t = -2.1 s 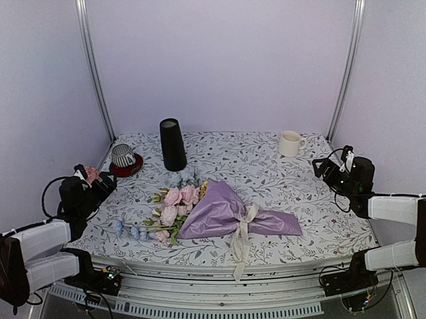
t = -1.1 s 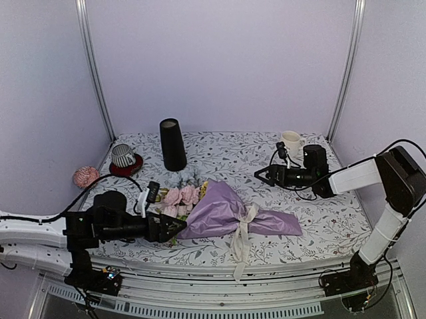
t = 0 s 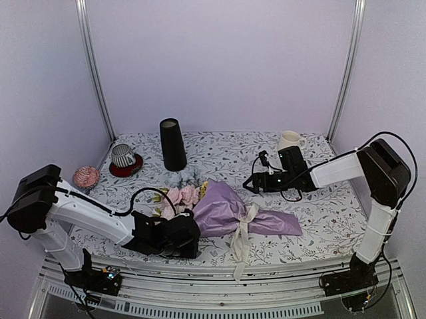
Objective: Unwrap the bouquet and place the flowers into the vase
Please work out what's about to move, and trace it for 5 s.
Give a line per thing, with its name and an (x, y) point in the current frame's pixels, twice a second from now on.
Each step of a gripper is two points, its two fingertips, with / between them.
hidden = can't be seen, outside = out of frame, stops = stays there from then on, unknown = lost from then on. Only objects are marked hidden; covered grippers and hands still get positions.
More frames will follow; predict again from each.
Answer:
flower bouquet in purple wrapping: (212, 212) (214, 210) (231, 210) (246, 208) (248, 203) (249, 201) (248, 200) (237, 190) stops
cream ribbon: (242, 238) (237, 241) (242, 244) (245, 242) (237, 232) (235, 228) (235, 227) (224, 212) (227, 207) (232, 207) (234, 207)
robot's left gripper: (194, 247)/(194, 247) (186, 235)/(186, 235) (200, 228)/(200, 228) (228, 217)/(228, 217) (220, 190)/(220, 190) (206, 187)/(211, 188) (202, 208)/(209, 210) (191, 215)/(199, 218) (203, 232)/(210, 236) (204, 234)/(213, 238) (208, 233)/(219, 240)
robot's right gripper: (243, 186)/(260, 185) (235, 199)/(245, 200) (258, 226)/(268, 229) (270, 225)/(285, 230) (256, 226)/(271, 230) (241, 214)/(257, 219) (244, 211)/(260, 217) (228, 191)/(244, 201) (249, 190)/(266, 195) (259, 202)/(273, 200) (263, 212)/(278, 208)

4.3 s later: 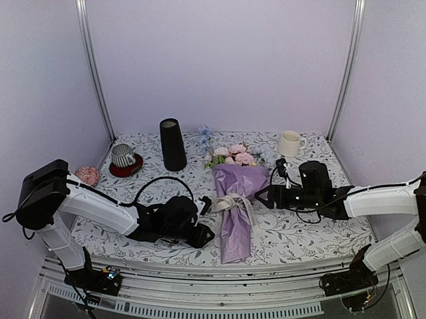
robot's left gripper: (205, 233)/(214, 236) (206, 235)/(217, 241) (206, 234)/(217, 240) (204, 234)/(215, 240) (199, 236)/(199, 236) (203, 221)/(203, 221) (196, 217)/(196, 217) (185, 208)/(185, 208) (175, 203)/(175, 203) (171, 199)/(171, 199) (170, 200)/(170, 200)
robot's right gripper: (256, 195)/(269, 195) (262, 209)/(277, 205) (264, 213)/(278, 208) (263, 214)/(277, 209) (258, 225)/(272, 218) (250, 224)/(262, 218) (249, 218)/(252, 217) (261, 201)/(261, 201) (275, 193)/(275, 193) (289, 191)/(290, 191) (298, 189)/(299, 190)

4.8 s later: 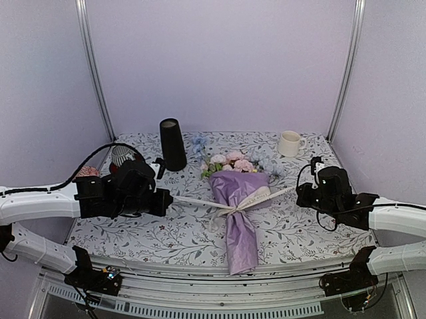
cream ribbon: (236, 203) (235, 203) (235, 203) (234, 201) (233, 196) (229, 193) (234, 190) (244, 186) (246, 184) (234, 185) (235, 178)
robot's left gripper: (171, 199)/(171, 199) (170, 200)/(170, 200) (169, 195)/(169, 195) (183, 170)/(183, 170) (196, 145)/(196, 145) (175, 135)/(175, 135) (151, 151)/(151, 151) (150, 164)/(150, 164) (148, 164)/(148, 164) (148, 122)/(148, 122) (145, 145)/(145, 145)
robot's right gripper: (298, 188)/(298, 188) (304, 187)/(305, 187) (310, 183)/(311, 183) (313, 182)/(313, 182) (313, 183)/(314, 183) (321, 179)/(321, 179) (331, 174)/(332, 175) (323, 127)/(323, 127) (319, 110)/(320, 111) (321, 148)/(322, 149) (339, 120)/(339, 120)

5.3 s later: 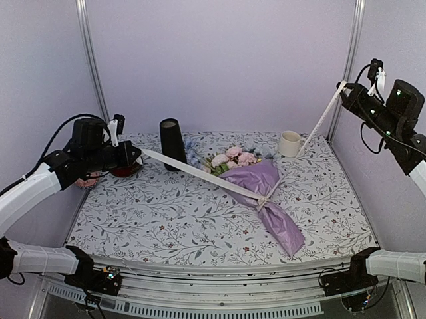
flower bouquet in purple wrapping: (250, 187) (250, 187) (244, 189) (241, 190) stops
cream ribbon: (241, 172) (240, 170) (239, 185) (239, 186) (242, 199) (252, 208) stops
robot's left gripper: (140, 152)/(140, 152) (138, 149)/(138, 149) (114, 147)/(114, 147) (106, 151)/(106, 151) (95, 179)/(104, 172) (60, 172)/(70, 156) (104, 154)/(112, 150) (162, 182)/(167, 185) (203, 186)/(208, 193) (208, 193)/(213, 199) (205, 189)/(211, 195)
robot's right gripper: (338, 85)/(338, 85) (335, 78)/(335, 78) (371, 119)/(371, 119) (368, 129)/(368, 130) (364, 160)/(368, 170) (374, 146)/(383, 163) (337, 136)/(345, 143) (281, 178)/(284, 175) (260, 184)/(268, 178) (250, 190)/(255, 184) (245, 196)/(248, 191)

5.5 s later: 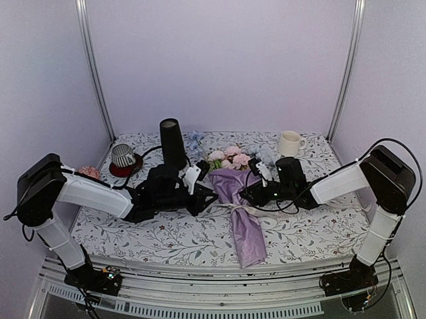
flower bouquet in purple wrapping: (241, 190) (234, 185) stops
robot's left gripper: (213, 193)/(218, 197) (213, 195)/(217, 199) (221, 200)/(224, 202) (220, 203)/(222, 205) (218, 202)/(220, 204) (218, 203)/(220, 205) (219, 204)/(221, 205) (219, 204)/(221, 206) stops
robot's right gripper: (240, 194)/(245, 191) (236, 186)/(241, 183) (233, 202)/(236, 198) (230, 206)/(234, 203) (230, 205)/(234, 202) (230, 204)/(234, 200) (227, 201)/(229, 198) (228, 202)/(231, 199) (233, 199)/(234, 198) (231, 196)/(235, 192) (229, 201)/(234, 197)

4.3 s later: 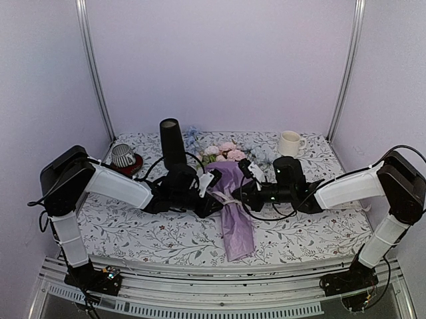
robot's left gripper: (219, 204)/(222, 206) (219, 203)/(224, 206) (221, 203)/(222, 203) (220, 202)/(220, 202) (217, 202)/(221, 205) (222, 199)/(224, 200) (220, 200)/(220, 200) (215, 202)/(215, 202) (208, 200)/(213, 202) (214, 198)/(219, 202) (215, 197)/(223, 203)
robot's right gripper: (232, 195)/(233, 194) (230, 200)/(235, 195) (231, 199)/(232, 198) (238, 194)/(239, 193) (235, 196)/(240, 192) (234, 198)/(237, 196) (243, 193)/(243, 192) (253, 186)/(254, 186) (255, 185)/(260, 183) (242, 198)/(247, 193) (243, 204)/(248, 199)

